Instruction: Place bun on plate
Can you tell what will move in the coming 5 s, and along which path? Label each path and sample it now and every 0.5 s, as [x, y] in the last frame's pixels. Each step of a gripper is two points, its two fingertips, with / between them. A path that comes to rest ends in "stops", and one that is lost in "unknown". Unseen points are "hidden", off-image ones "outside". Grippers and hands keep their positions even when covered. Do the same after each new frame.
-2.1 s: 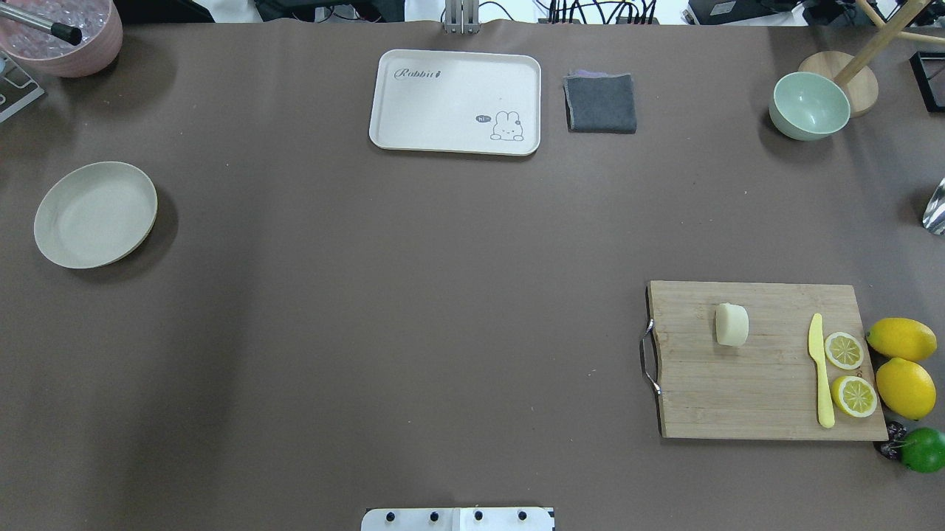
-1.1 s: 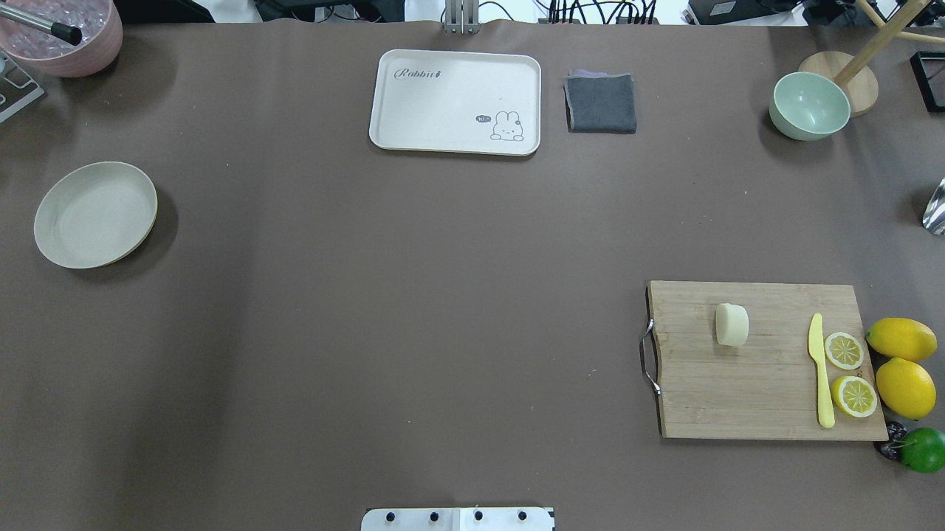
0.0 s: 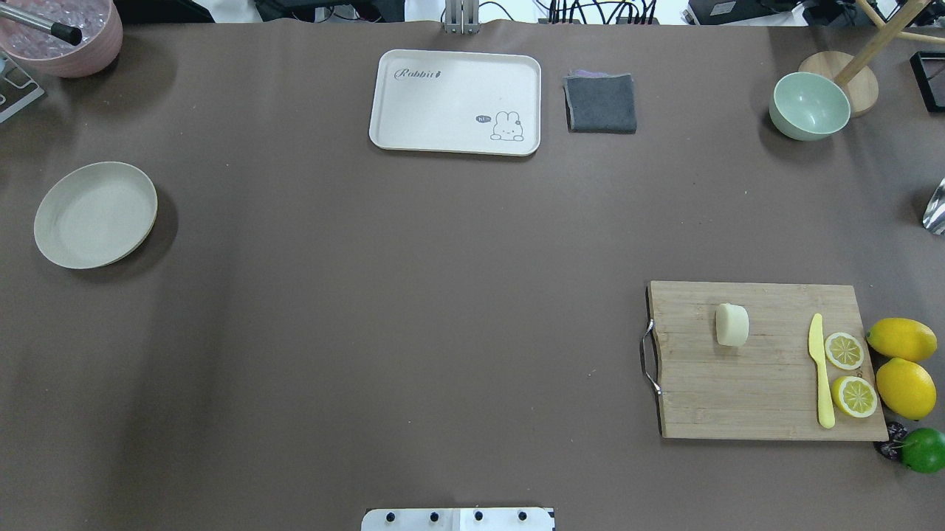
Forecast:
round cream plate: [96, 215] [96, 215] [96, 215] [96, 215] [103, 222] [157, 206] [247, 199] [377, 241] [452, 281] [466, 293] [469, 296]
robot's left gripper: outside outside outside/[51, 217] [19, 226]/[60, 227] [46, 225]/[51, 225] [84, 202]/[87, 202] [179, 204]/[182, 204] [329, 256]/[331, 256] [396, 296]/[398, 296] [405, 307]/[408, 306] [407, 309]/[410, 308]
robot's right gripper: outside outside outside outside outside outside [880, 228]/[934, 221] [778, 270]/[832, 270] [733, 306]/[787, 310] [714, 327]/[768, 330] [704, 324]/[754, 326]

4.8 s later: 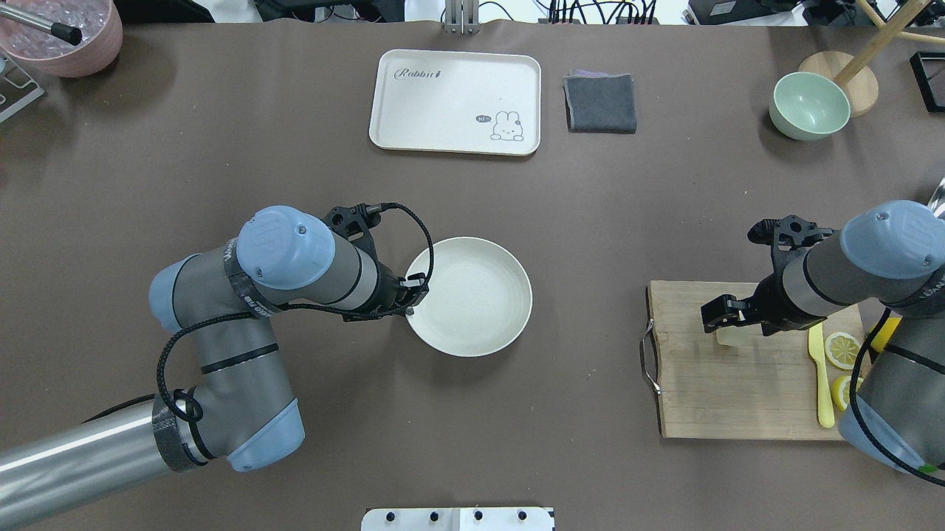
small white bun: [731, 324] [731, 324] [722, 317] [713, 309] [645, 279] [536, 271] [485, 289] [475, 304] stops
robot's left gripper: [407, 309]/[410, 308] [409, 309]/[412, 308] [399, 312]/[429, 302] [386, 308]/[438, 290] [353, 299]/[406, 281] [212, 286]/[267, 276] [68, 261]/[126, 258] [55, 254]/[112, 252] [55, 254]/[112, 252] [55, 253]/[112, 251] [13, 246]/[72, 245]
robot's right gripper: [707, 326]/[760, 329] [703, 323]/[751, 325] [709, 320]/[746, 322] [707, 310]/[723, 310] [634, 272]/[649, 272] [528, 263]/[543, 262] [469, 283]/[487, 282] [463, 300]/[484, 298] [464, 303]/[488, 300] [452, 299]/[500, 294] [503, 254]/[559, 251]

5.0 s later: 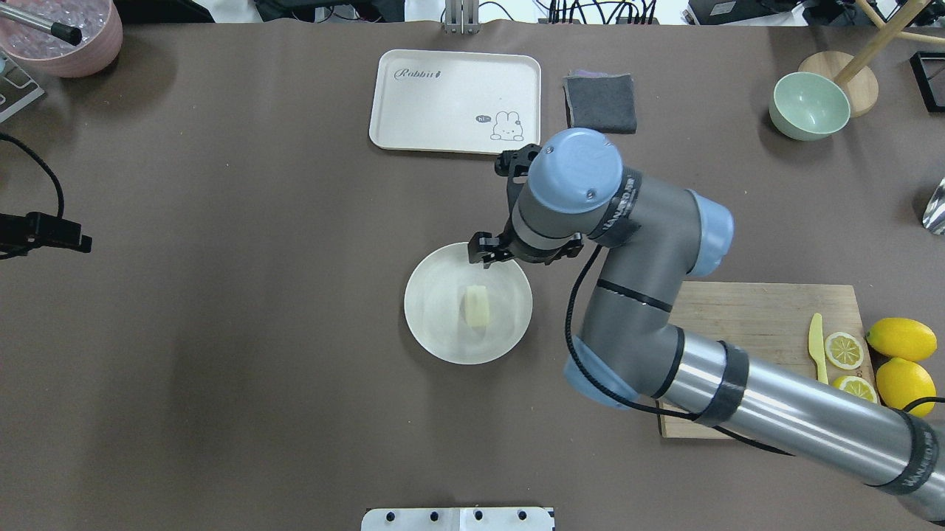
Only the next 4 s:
robot's left gripper: [22, 247]/[81, 246] outside outside outside outside outside outside outside outside
robot's right gripper: [491, 260]/[547, 256] [656, 214]/[710, 205] [862, 218]/[912, 202] outside outside outside outside outside outside

